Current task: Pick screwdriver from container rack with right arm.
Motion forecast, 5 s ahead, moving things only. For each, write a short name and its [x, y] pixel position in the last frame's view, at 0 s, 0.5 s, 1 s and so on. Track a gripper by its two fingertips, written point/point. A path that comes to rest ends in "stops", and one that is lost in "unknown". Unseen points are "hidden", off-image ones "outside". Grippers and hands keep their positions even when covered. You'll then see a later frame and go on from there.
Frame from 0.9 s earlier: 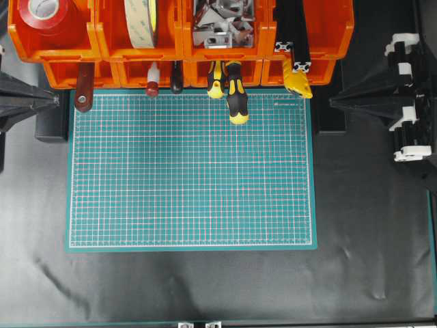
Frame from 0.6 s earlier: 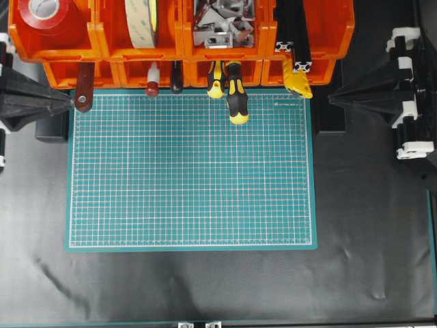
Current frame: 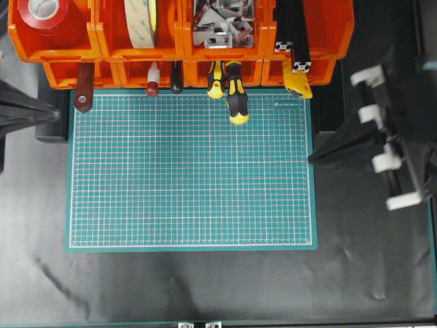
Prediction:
large yellow and black screwdriver: [235, 74] [235, 74] [235, 74] [235, 74] [235, 74] [235, 74] [235, 74] [235, 76] [234, 81] [239, 88] [254, 123]
robot's left gripper: [56, 110]/[55, 116] [5, 107]/[3, 113] [7, 108]/[6, 115] [13, 112]/[12, 118] stops
robot's right gripper: [312, 163]/[310, 153] [264, 173]/[262, 164] [258, 173]/[259, 165] [242, 183]/[240, 160] [237, 163]/[232, 126] [229, 149]/[224, 113] [229, 137]/[226, 114] [229, 139]/[227, 116] [225, 147]/[225, 125] [232, 143]/[236, 119] [251, 188]/[256, 164]

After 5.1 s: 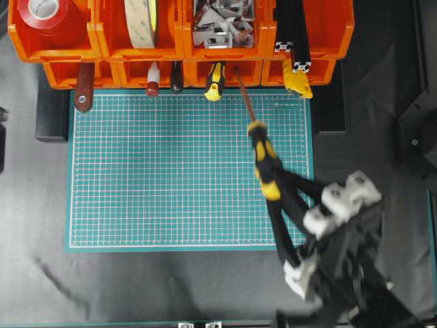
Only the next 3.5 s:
large yellow and black screwdriver: [259, 140] [224, 219] [201, 216] [191, 182] [183, 174] [186, 175] [192, 168] [211, 137]
robot's right gripper: [255, 211]/[260, 187] [243, 297]/[242, 276] [238, 268]/[228, 256] [216, 220]/[205, 207] [219, 219]/[208, 205] [227, 226]/[215, 211] [236, 233]/[218, 208] [236, 235]/[218, 205]

